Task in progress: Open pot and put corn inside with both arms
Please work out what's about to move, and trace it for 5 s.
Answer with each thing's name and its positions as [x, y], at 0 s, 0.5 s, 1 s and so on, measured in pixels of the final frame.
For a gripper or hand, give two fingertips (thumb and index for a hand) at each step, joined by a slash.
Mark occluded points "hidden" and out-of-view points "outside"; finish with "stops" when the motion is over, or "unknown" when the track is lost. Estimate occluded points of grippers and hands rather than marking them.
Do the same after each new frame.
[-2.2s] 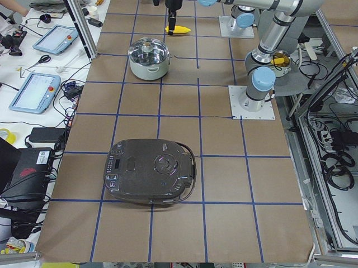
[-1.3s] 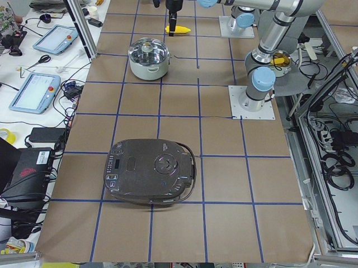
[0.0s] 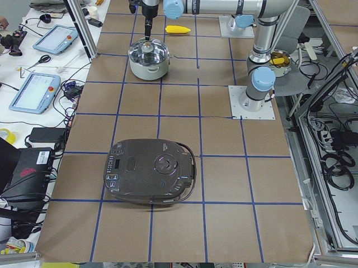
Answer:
glass pot lid: [148, 51] [148, 51] [148, 51] [148, 50] [148, 48] [147, 46] [148, 66] [150, 86] [151, 107] [153, 113] [154, 116]
human hand: [5, 28]/[8, 25] outside outside [15, 28]/[20, 27] [16, 27]/[20, 26] stops
robot's left gripper: [147, 41]/[148, 30] [144, 44]/[146, 33] [146, 51]/[147, 41] [147, 52]/[148, 43] [147, 51]/[148, 46] [147, 46]/[148, 41] [143, 59]/[144, 53] [147, 84]/[148, 78] [150, 107]/[152, 101] [153, 114]/[154, 107] [153, 116]/[155, 109]
robot's right gripper: outside outside outside outside outside outside outside outside [162, 4]/outside [171, 23]/[171, 16] [174, 32]/[174, 24]

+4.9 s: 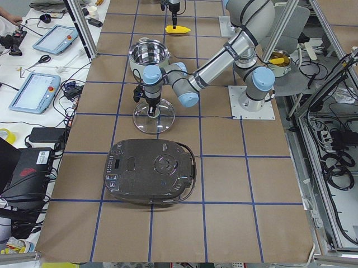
yellow corn cob: [177, 30] [177, 30] [175, 27] [171, 23] [159, 13] [151, 18] [149, 35] [149, 47] [148, 52] [148, 57] [148, 59]
robot's left gripper: [153, 116]/[155, 109] [151, 116]/[154, 103] [149, 83]/[153, 70] [157, 48]/[159, 36] [159, 40]/[162, 28] stops
robot's right gripper: [174, 31]/[174, 24] [176, 35]/[176, 28] [176, 35]/[176, 32] [170, 29]/[170, 25] [158, 15]/[159, 12] [148, 20]/[149, 17] [147, 40]/[148, 39] [148, 51]/[148, 49] [148, 51]/[150, 48] [150, 38]/[151, 33] [152, 9]/[153, 2]

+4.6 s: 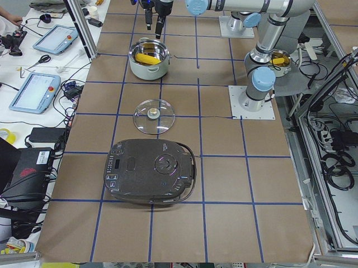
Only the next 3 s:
robot's right gripper: [149, 32]/[151, 26] [153, 4]/outside outside outside outside outside outside

